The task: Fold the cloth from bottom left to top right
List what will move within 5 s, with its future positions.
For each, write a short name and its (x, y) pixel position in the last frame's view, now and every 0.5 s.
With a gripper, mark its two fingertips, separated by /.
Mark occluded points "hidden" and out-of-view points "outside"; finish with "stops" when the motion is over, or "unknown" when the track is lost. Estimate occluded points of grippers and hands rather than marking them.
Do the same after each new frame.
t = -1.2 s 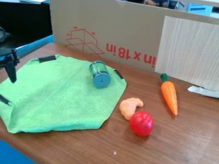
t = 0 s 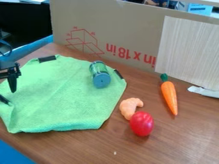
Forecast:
green cloth: (59, 95) (59, 95) (59, 95) (59, 95) (60, 94) (64, 94) (71, 92) (79, 89) (85, 89) (88, 89) (89, 89)
black robot gripper: (0, 102)/(13, 92) (0, 106)/(11, 96) (0, 109)/(11, 101) (0, 103)/(7, 98) (0, 94)/(3, 92) (16, 82)/(25, 80) (48, 71)/(55, 69) (79, 61)/(85, 60) (97, 66)/(103, 65) (108, 67)/(115, 65) (105, 64)/(116, 57)

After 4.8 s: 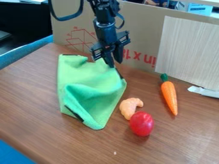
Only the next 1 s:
black robot gripper: (112, 67)/(120, 63) (93, 58)/(110, 47) (54, 45)/(77, 33)

